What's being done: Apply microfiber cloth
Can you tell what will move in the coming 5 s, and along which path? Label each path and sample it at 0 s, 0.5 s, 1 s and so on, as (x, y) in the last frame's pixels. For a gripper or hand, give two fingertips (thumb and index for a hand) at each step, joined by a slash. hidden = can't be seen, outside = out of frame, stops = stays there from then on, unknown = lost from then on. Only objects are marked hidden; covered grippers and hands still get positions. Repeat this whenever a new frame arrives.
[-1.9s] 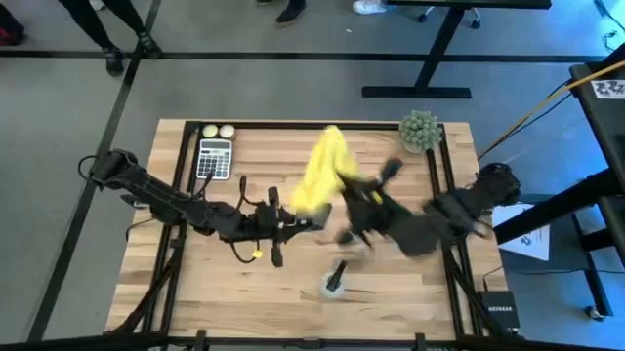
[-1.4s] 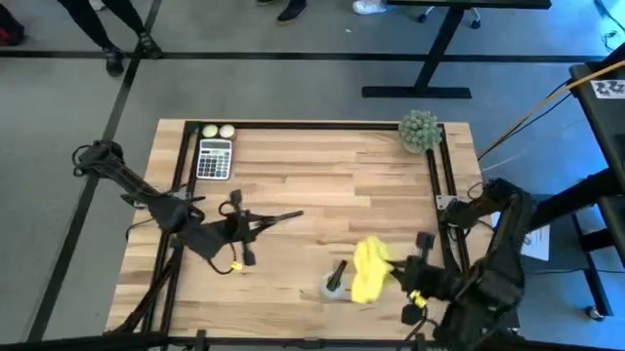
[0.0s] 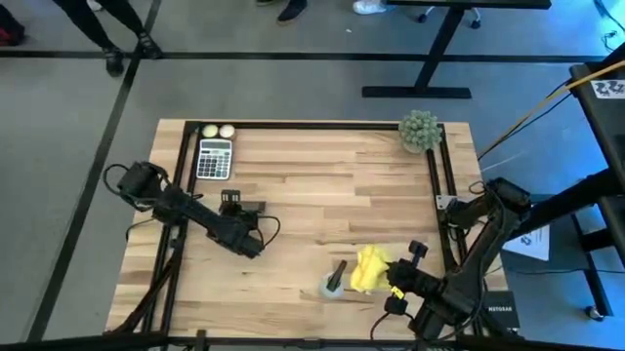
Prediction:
yellow microfiber cloth: (371, 269) (370, 270) (371, 270) (371, 270) (369, 271) (368, 272) (368, 273) (372, 258) (345, 216) (276, 204) (245, 219)
black smartphone: (243, 210) (243, 213) (243, 214) (243, 214) (243, 214) (243, 214) (246, 215) (251, 220) (252, 223) stops
left gripper: (240, 211)/(240, 216) (238, 218)/(237, 225) (231, 220)/(234, 229) (224, 214)/(233, 225) (233, 208)/(236, 221) (236, 207)/(237, 222) (240, 209)/(240, 222) (245, 217)/(244, 226) (243, 224)/(242, 231) (240, 228)/(240, 234) (239, 229)/(239, 235)
right gripper: (382, 262)/(380, 266) (382, 263)/(380, 267) (382, 262)/(380, 267) (382, 262)/(380, 267) (380, 264)/(378, 268) (379, 265)/(377, 269) (379, 265)/(377, 269) (385, 253)/(383, 257) (356, 210)/(356, 214) (286, 194)/(287, 198) (252, 208)/(254, 213)
bystander's hand: outside outside outside outside (133, 10)/(126, 17) outside outside (106, 5)/(103, 10) (106, 4)/(103, 9) (106, 4)/(103, 9) (105, 7)/(100, 13)

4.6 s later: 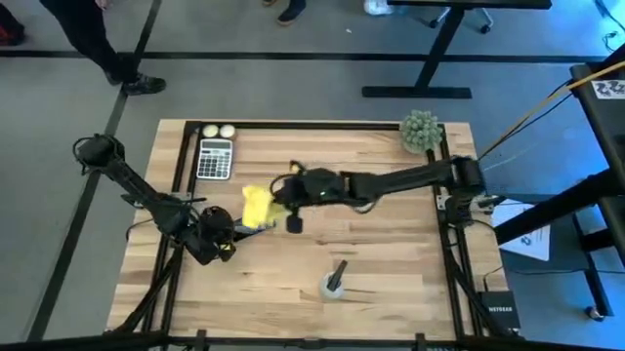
yellow microfiber cloth: (260, 207) (241, 222) (245, 223) (253, 219) (258, 212) (256, 211) (265, 214) (295, 204) (311, 201) stops
right gripper: (270, 196)/(270, 201) (248, 212)/(250, 216) (250, 217)/(252, 221) (255, 214)/(258, 218) (259, 206)/(261, 210) (257, 203)/(259, 208) (265, 209)/(267, 213) (286, 200)/(288, 205) (298, 198)/(300, 204) (295, 198)/(298, 206) (292, 197)/(297, 208)

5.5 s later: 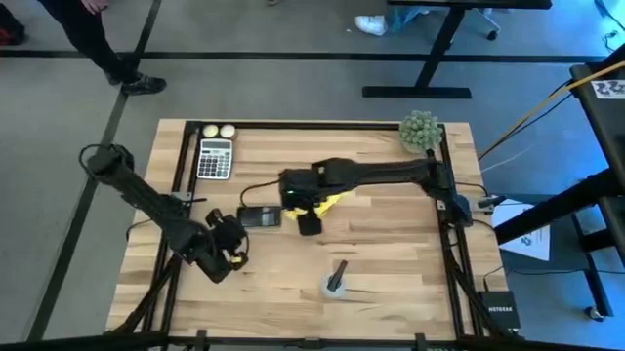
left gripper: (232, 219)/(243, 228) (246, 204)/(251, 210) (250, 191)/(250, 193) (248, 189)/(248, 191) (248, 192)/(248, 193) (245, 196)/(245, 198) stops
right gripper: (289, 197)/(296, 211) (332, 186)/(335, 199) (367, 188)/(367, 193) (378, 189)/(378, 192) (381, 190)/(381, 193) stops

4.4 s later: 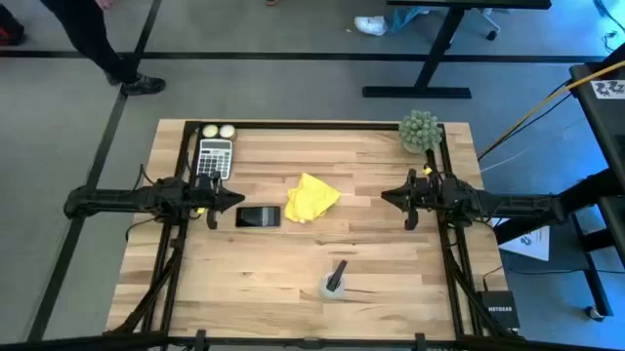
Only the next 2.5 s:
bystander's hand: (111, 4)/(106, 10) (111, 6)/(104, 12) outside outside outside (110, 28)/(102, 35)

